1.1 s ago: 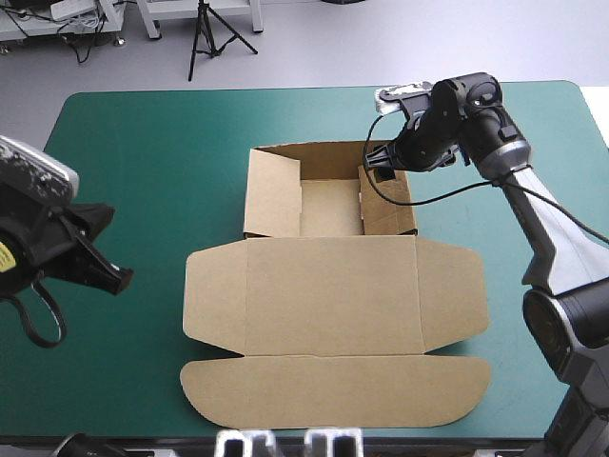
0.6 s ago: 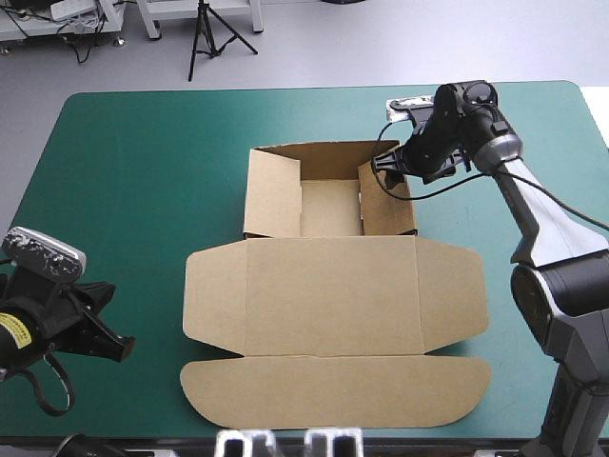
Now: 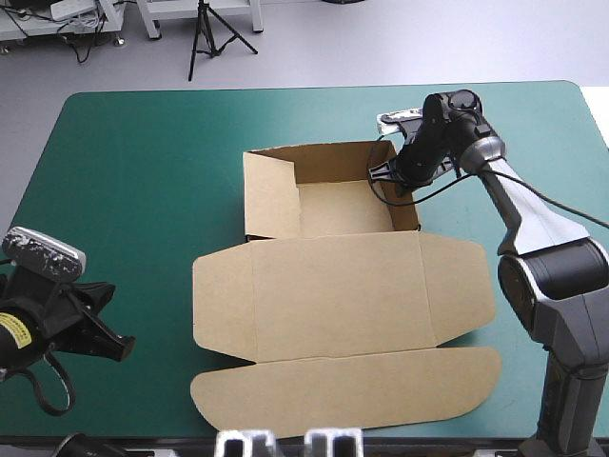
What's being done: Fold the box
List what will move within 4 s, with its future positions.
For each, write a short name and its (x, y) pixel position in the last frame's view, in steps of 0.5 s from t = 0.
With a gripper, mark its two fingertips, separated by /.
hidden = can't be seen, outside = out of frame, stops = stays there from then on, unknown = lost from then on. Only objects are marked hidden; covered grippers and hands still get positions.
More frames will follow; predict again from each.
open cardboard box: (341, 281) (397, 267) (453, 252) (491, 244) (500, 245) (509, 246) stops
left gripper: (108, 284)/(114, 288) (105, 283)/(111, 287) (102, 282)/(108, 286) (99, 280)/(105, 285) (98, 279)/(104, 284) (96, 278)/(102, 282) (108, 282)/(114, 287) (129, 291)/(134, 296) (141, 312)/(147, 317)
right gripper: (398, 195)/(405, 193) (463, 186)/(471, 185) (529, 177)/(537, 177) (569, 171)/(578, 171) outside outside outside (452, 200)/(458, 193) (493, 296)/(498, 289)

